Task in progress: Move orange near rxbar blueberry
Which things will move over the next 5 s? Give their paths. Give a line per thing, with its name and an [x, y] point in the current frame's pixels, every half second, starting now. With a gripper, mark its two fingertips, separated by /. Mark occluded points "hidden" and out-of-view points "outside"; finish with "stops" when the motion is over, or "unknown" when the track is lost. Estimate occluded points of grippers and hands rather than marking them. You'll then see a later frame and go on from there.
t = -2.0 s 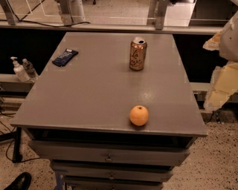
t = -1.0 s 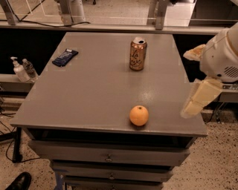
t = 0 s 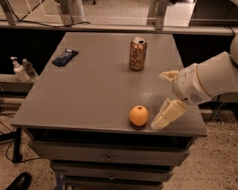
orange: [139, 115] [139, 115] [139, 115] [139, 115] [139, 114] [139, 109] [138, 99] [137, 86] [126, 82] [103, 66] [85, 56]
robot gripper: [153, 127]/[160, 75] [147, 129]/[156, 79] [139, 131]/[152, 82] [136, 131]/[148, 89] [133, 122]/[141, 99] [133, 117]/[139, 98] [132, 108]/[136, 90] [130, 94]/[136, 77] [120, 91]/[126, 73] [97, 74]/[104, 58] [79, 64]/[86, 49]

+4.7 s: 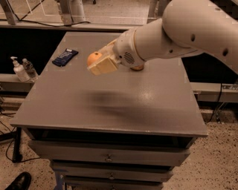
orange: [96, 60] [80, 54] [72, 52] [68, 53] [67, 56] [68, 55] [70, 55] [70, 56] [70, 57] stops
robot gripper: [89, 69]/[97, 53] [74, 62]/[81, 47] [65, 59]/[73, 46] [61, 59]/[69, 47] [60, 61]/[68, 50] [61, 60]/[70, 49] [63, 60]/[71, 49] [63, 61]/[73, 48] [61, 65]/[75, 46] [59, 68]/[78, 43] [66, 70]/[87, 41]

